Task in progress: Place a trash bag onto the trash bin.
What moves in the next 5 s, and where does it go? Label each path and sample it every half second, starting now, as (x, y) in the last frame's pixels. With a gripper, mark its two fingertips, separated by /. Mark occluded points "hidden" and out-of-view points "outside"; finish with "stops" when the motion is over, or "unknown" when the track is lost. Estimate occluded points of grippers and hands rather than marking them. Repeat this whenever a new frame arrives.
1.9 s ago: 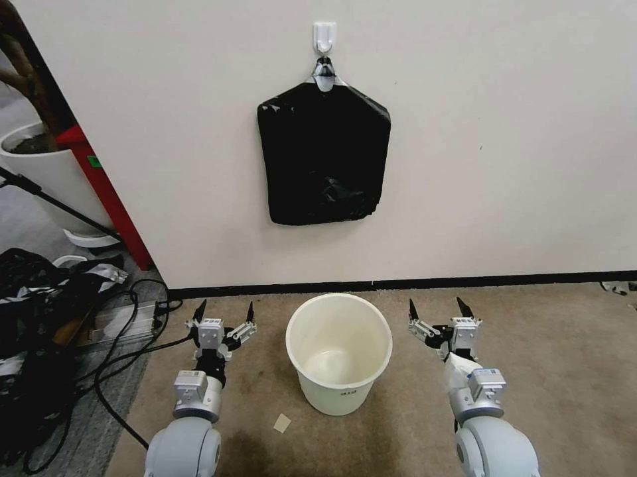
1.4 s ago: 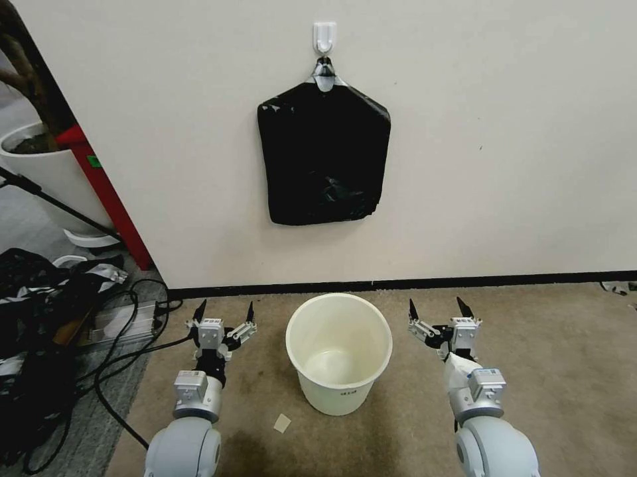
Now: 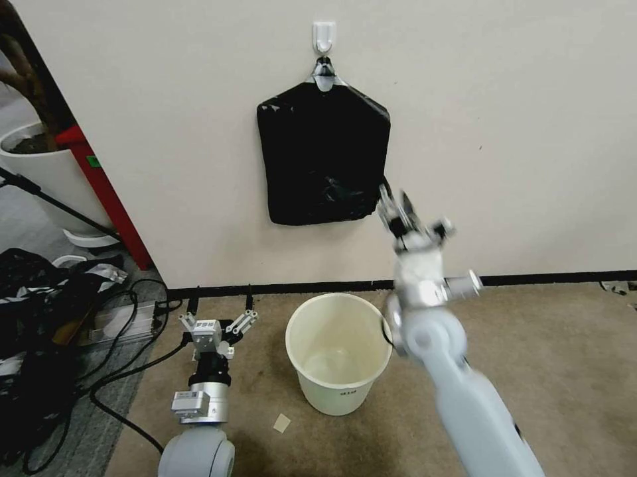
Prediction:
robot's left gripper: (200, 289)/(250, 287) (190, 289)/(241, 286) (185, 292)/(236, 288) (183, 294)/(235, 290) (184, 297)/(236, 293) (184, 300)/(236, 295) (184, 301)/(236, 296) (182, 299)/(233, 293) (181, 290)/(230, 284) (217, 192)/(266, 210) (298, 112)/(334, 158)
robot's right gripper: (398, 188)/(380, 169) (340, 120)/(332, 84) (330, 83)/(320, 43) (326, 77)/(312, 38) (322, 64)/(311, 35) (323, 55)/(321, 49) (324, 62)/(324, 62) (328, 142)/(328, 141) (325, 210)/(325, 210) (334, 195)/(334, 195) (321, 189)/(321, 189)

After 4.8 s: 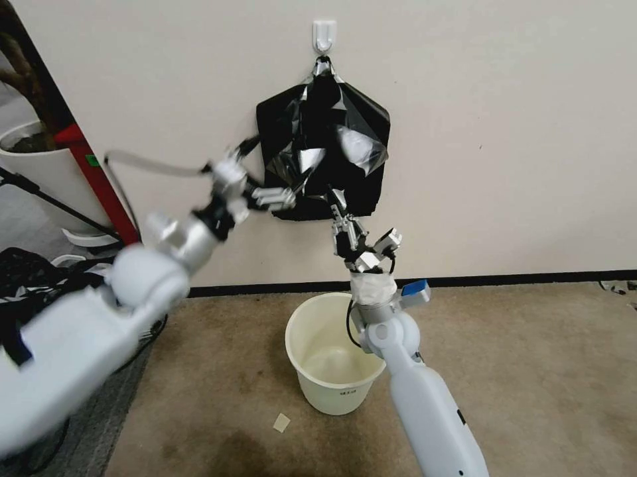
robot's left gripper: (270, 130)/(314, 166) (299, 135)/(324, 182) (298, 147)/(314, 174) (298, 152)/(300, 154) (303, 148)/(303, 148) (302, 153)/(302, 153) (308, 145)/(308, 145) stops
robot's right gripper: (327, 188)/(327, 188) (322, 185)/(322, 185) (323, 182)/(323, 182) (328, 181)/(328, 181) (341, 207)/(332, 210) (417, 134)/(376, 148) (399, 135)/(357, 164) (379, 139)/(349, 172) (395, 137)/(363, 179) (383, 138)/(360, 179) (371, 150)/(361, 171)

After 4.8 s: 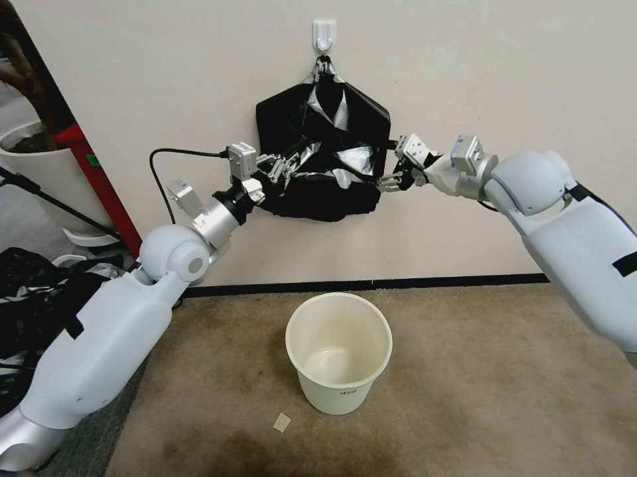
black trash bag: (323, 155) (323, 154) (327, 156) (328, 215) (328, 274) (330, 306) (335, 314) (340, 321) (341, 325) (339, 331) (331, 348)
robot's left gripper: (307, 142)/(307, 142) (309, 145)/(309, 145) (294, 155)/(295, 155) (262, 195)/(262, 196) (284, 219)/(284, 219) (301, 237)/(301, 237) (310, 255)/(310, 255) (323, 293)/(323, 293) (315, 330)/(315, 330) (294, 335)/(294, 335) (281, 350)/(282, 350)
robot's right gripper: (375, 145)/(360, 175) (371, 154)/(368, 161) (368, 168)/(368, 168) (380, 222)/(380, 222) (383, 242)/(382, 242) (383, 272)/(383, 272) (373, 275)/(373, 275) (383, 304)/(383, 304) (394, 329)/(394, 329) (403, 358)/(403, 358) (391, 389)/(391, 389)

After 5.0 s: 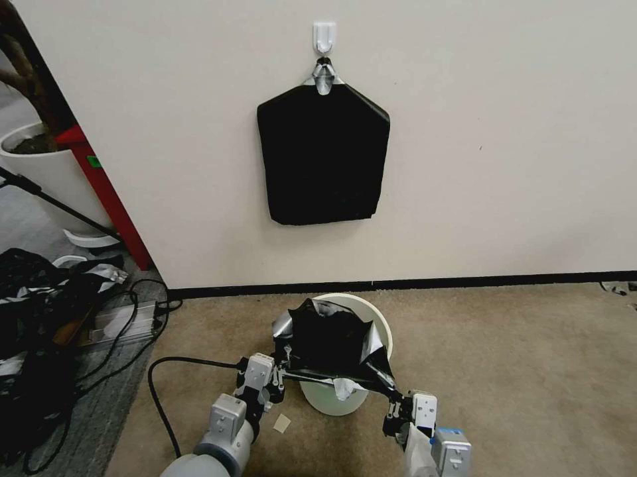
black trash bag: (331, 348) (331, 353) (336, 372) (340, 373) (340, 372) (337, 372) (332, 372) (327, 374) stops
robot's left gripper: (281, 350)/(282, 350) (279, 359)/(279, 359) (275, 364)/(276, 364) (285, 364)/(285, 365) (269, 355)/(286, 364) (256, 348)/(294, 374) (275, 335)/(296, 373) (260, 308)/(283, 347) (238, 301)/(256, 341) (203, 248)/(244, 260) (204, 250)/(247, 261)
robot's right gripper: (391, 389)/(391, 389) (393, 391)/(392, 391) (394, 394)/(394, 394) (399, 386)/(399, 386) (413, 406)/(389, 408) (421, 391)/(370, 404) (418, 368)/(365, 384) (408, 373)/(357, 389) (410, 369)/(360, 384) (391, 313)/(353, 321) (385, 308)/(359, 318)

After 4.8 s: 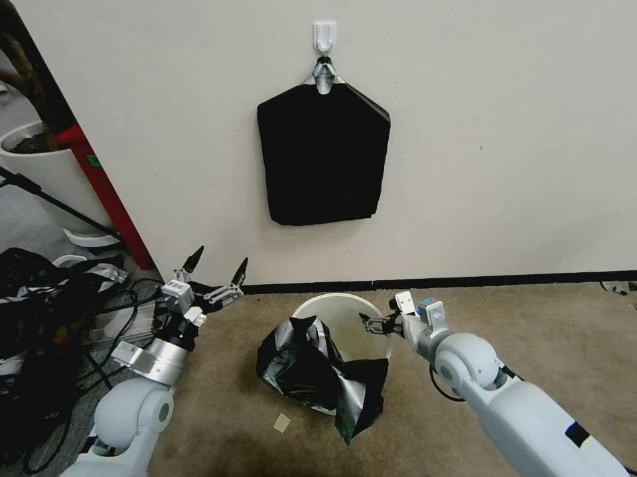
black trash bag: (322, 376) (322, 376) (318, 358) (327, 333) (339, 317) stops
white trash bin: (338, 352) (338, 352) (348, 338) (368, 335) (380, 331) (379, 331) (379, 331) (379, 331) (379, 331) (379, 331) (369, 331)
robot's left gripper: (204, 249)/(247, 260) (203, 255)/(246, 265) (206, 261)/(249, 270) (204, 265)/(248, 272) (204, 268)/(247, 276) (204, 271)/(246, 274) (202, 275)/(244, 275) (252, 283)/(286, 283) (306, 313)/(337, 306) (319, 314)/(348, 308) (321, 322)/(333, 321)
robot's right gripper: (392, 301)/(360, 312) (378, 308)/(361, 314) (389, 317)/(386, 316) (412, 337)/(410, 334) (432, 332)/(417, 321) (375, 307)/(337, 305) (348, 304)/(319, 301) (350, 297)/(342, 295) (357, 298)/(356, 298) (362, 294)/(362, 294) (359, 293)/(358, 293)

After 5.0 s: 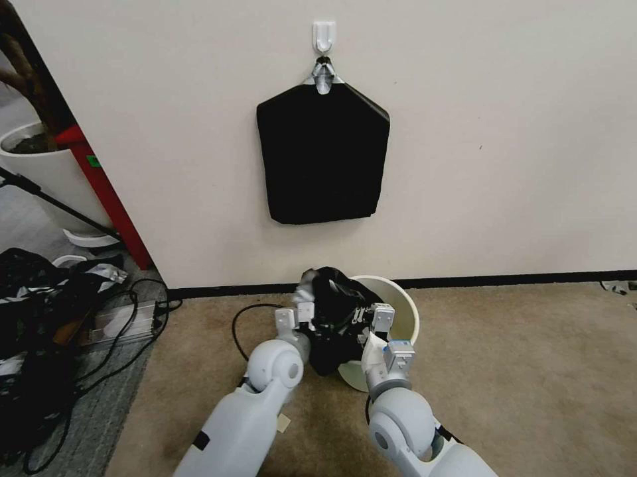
black trash bag: (335, 315) (328, 308) (342, 297) (342, 299) (332, 298) (336, 295) (341, 293) (345, 296) (349, 300) (351, 281) (341, 293)
white trash bin: (369, 331) (346, 334) (338, 334) (332, 322) (327, 309) (331, 305) (336, 303) (343, 301) (349, 306) (351, 289) (341, 297)
robot's left gripper: (321, 322)/(333, 321) (295, 316)/(297, 316) (302, 298)/(304, 299) (295, 268)/(297, 269) (293, 265)/(295, 265) (294, 260)/(297, 260) (300, 260)/(302, 261) (301, 257)/(303, 258) (306, 256)/(308, 256) (301, 254)/(304, 254) (297, 259)/(300, 260)
robot's right gripper: (359, 293)/(358, 293) (360, 280)/(360, 280) (393, 278)/(393, 278) (379, 344)/(379, 344) (377, 329)/(364, 329) (385, 355)/(345, 362) (366, 320)/(332, 327) (335, 333)/(321, 339) (307, 367)/(307, 367) (350, 341)/(345, 346) (339, 383)/(331, 428)

